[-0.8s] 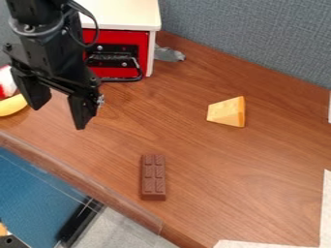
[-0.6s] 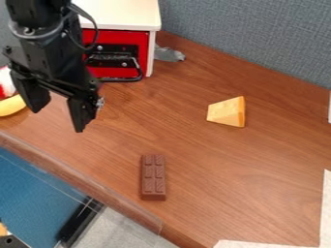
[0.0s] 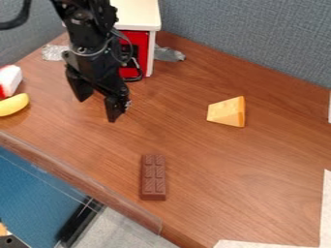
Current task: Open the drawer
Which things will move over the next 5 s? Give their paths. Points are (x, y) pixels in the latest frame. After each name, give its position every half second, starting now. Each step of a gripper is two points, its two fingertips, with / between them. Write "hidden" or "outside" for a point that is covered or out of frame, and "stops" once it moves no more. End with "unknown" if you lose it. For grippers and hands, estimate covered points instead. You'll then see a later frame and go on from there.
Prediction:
red drawer with black handle: (111, 53) (111, 53) (111, 53) (111, 53) (111, 53) (111, 53) (111, 54) (112, 63) (112, 70) (112, 76) (109, 81)
black robot gripper: (112, 121)/(83, 100) (130, 96)/(107, 74) (131, 88)/(113, 66) (125, 88)/(112, 66) (114, 93)/(105, 70) (106, 94)/(101, 78) (105, 95)/(102, 85) (105, 114)/(103, 103) (104, 130)/(102, 119) (104, 147)/(102, 135) (97, 159)/(95, 146)

